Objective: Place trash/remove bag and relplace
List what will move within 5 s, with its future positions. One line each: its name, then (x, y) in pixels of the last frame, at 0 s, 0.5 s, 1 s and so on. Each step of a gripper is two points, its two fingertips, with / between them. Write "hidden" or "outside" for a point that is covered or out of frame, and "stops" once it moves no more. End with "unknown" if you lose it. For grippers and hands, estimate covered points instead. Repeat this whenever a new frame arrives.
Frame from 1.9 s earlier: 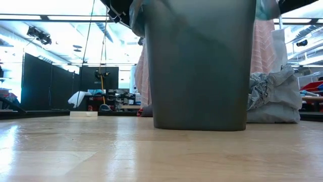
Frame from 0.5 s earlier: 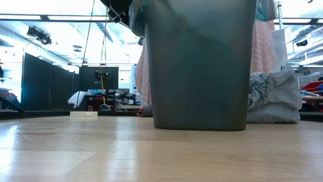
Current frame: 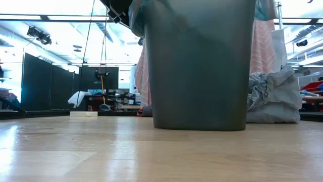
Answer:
translucent blue bin liner: (199, 4) (199, 2) (200, 1) (199, 5) (200, 10) (202, 11) (202, 11) (201, 10) (200, 10) (199, 10) (196, 11)
robot's left gripper: (152, 37)/(152, 37) (152, 37)/(152, 37) (152, 37)/(152, 37) (152, 38)/(152, 38) (149, 41)/(149, 41) (148, 40)/(149, 41) (149, 40)/(149, 40) (148, 40)/(150, 40) (148, 40)/(150, 41) (148, 40)/(150, 41) (147, 43)/(149, 45)
robot's right gripper: outside outside outside (260, 15)/(259, 15) (267, 19)/(258, 21) outside outside outside (221, 5)/(221, 6) (218, 15)/(218, 15) (218, 29)/(218, 29)

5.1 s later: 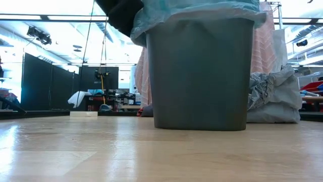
dark grey trash bin: (200, 60) (196, 60) (193, 60) (189, 61) (185, 60) (182, 60) (181, 60) (187, 59) (191, 58) (192, 59) (195, 60)
translucent blue bin liner: (196, 12) (192, 15) (189, 18) (186, 20) (183, 20) (179, 21) (179, 23) (187, 24) (190, 23) (189, 23) (192, 23)
robot's left gripper: (147, 44)/(149, 46) (144, 49)/(146, 51) (138, 66)/(140, 69) (139, 68)/(140, 71) (135, 69)/(137, 72) (133, 76)/(134, 79) (133, 79)/(134, 83) (132, 79)/(133, 82) (133, 78)/(134, 81) (134, 77)/(135, 81) (130, 82)/(132, 85)
robot's right gripper: (217, 31)/(217, 31) (214, 40)/(214, 40) (206, 49)/(206, 49) (205, 59)/(205, 59) (203, 67)/(203, 67) (200, 69)/(200, 69) (201, 66)/(201, 66) (213, 61)/(213, 61) (217, 55)/(217, 55) (217, 47)/(216, 48) (226, 40)/(222, 45)

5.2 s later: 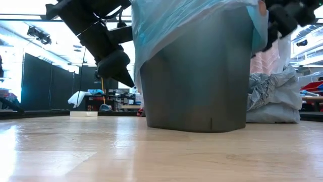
translucent blue bin liner: (194, 23) (196, 25) (198, 29) stops
robot's left gripper: (131, 82)/(132, 85) (135, 78)/(138, 81) (135, 71)/(138, 75) (130, 66)/(132, 71) (125, 42)/(128, 45) outside outside (47, 20)/(46, 19) (50, 13)/(48, 11) stops
robot's right gripper: (231, 54)/(228, 58) (234, 83)/(231, 85) (233, 106)/(230, 105) (235, 93)/(231, 92) (250, 80)/(245, 81) outside/(268, 10) outside/(276, 1) outside/(280, 12) outside/(279, 7) stops

